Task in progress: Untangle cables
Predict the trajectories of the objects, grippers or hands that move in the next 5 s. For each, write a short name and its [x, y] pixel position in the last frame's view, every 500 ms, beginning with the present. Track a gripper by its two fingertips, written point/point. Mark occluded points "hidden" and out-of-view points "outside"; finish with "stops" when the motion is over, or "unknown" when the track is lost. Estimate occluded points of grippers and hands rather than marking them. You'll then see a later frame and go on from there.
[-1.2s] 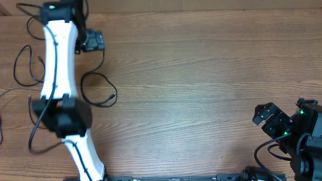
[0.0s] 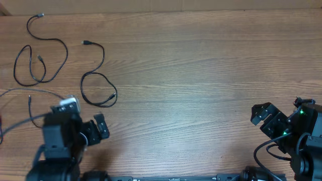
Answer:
robot's left gripper: [75, 126]/[103, 117] [87, 131]/[109, 116] [90, 134]/[111, 119] [91, 137]/[112, 122] [91, 137]/[113, 122] [91, 137]/[113, 122] [91, 137]/[113, 122] [91, 137]/[113, 122] [91, 137]/[113, 122] [92, 135]/[113, 121] [91, 129]/[115, 120]
robot's right gripper: [255, 108]/[277, 127] [255, 108]/[277, 127] [255, 109]/[277, 127] [244, 90]/[267, 101] [230, 100]/[252, 97] [230, 101]/[252, 97] [229, 102]/[251, 100] stops

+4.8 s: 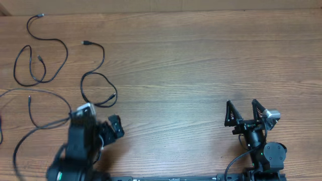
robot's left gripper: [95, 128]/[118, 118] [87, 132]/[110, 126] [99, 130]/[115, 119] [95, 131]/[106, 115] [84, 110]/[99, 100] [94, 107]/[118, 105] stops

